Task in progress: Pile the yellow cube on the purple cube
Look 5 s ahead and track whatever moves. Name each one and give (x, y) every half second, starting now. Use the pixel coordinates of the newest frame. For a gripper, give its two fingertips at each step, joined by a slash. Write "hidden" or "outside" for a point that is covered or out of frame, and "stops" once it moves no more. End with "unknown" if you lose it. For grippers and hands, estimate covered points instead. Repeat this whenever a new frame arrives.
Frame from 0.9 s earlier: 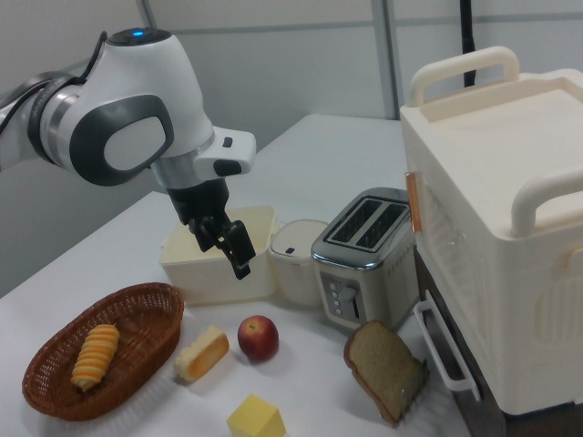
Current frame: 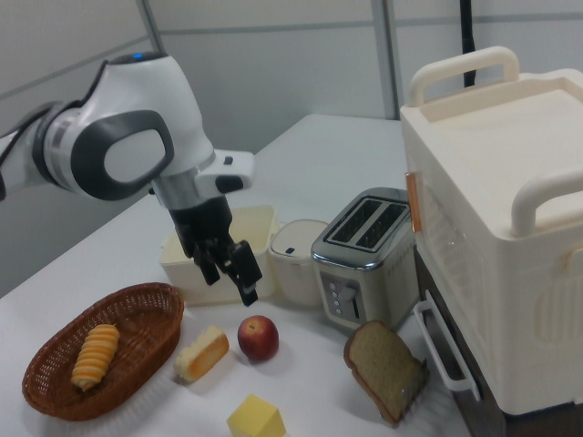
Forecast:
yellow cube: (257, 422) (257, 422) (257, 422) (257, 422) (257, 422) (257, 422) (258, 422) (258, 423) (282, 419) (312, 413) (334, 414)
gripper: (251, 302)/(216, 283) (264, 371)/(229, 349) (274, 406)/(236, 387) (260, 408)/(222, 389) (255, 409)/(219, 390) (261, 416)/(225, 396) (269, 423)/(233, 402) (277, 435)/(241, 416) (275, 435)/(250, 424) (304, 417)/(283, 399) outside/(339, 413)

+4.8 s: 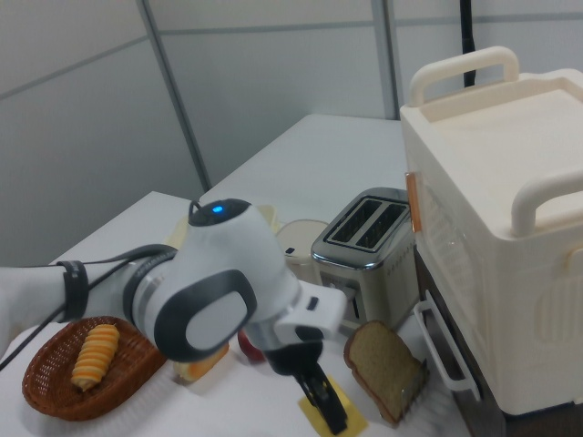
yellow cube: (332, 410) (339, 422) (345, 435) hidden hidden hidden hidden hidden hidden hidden hidden
gripper: (337, 426)/(319, 401) outside outside outside outside outside outside outside outside/(363, 417) (299, 308)/(276, 277) (214, 267)/(187, 250)

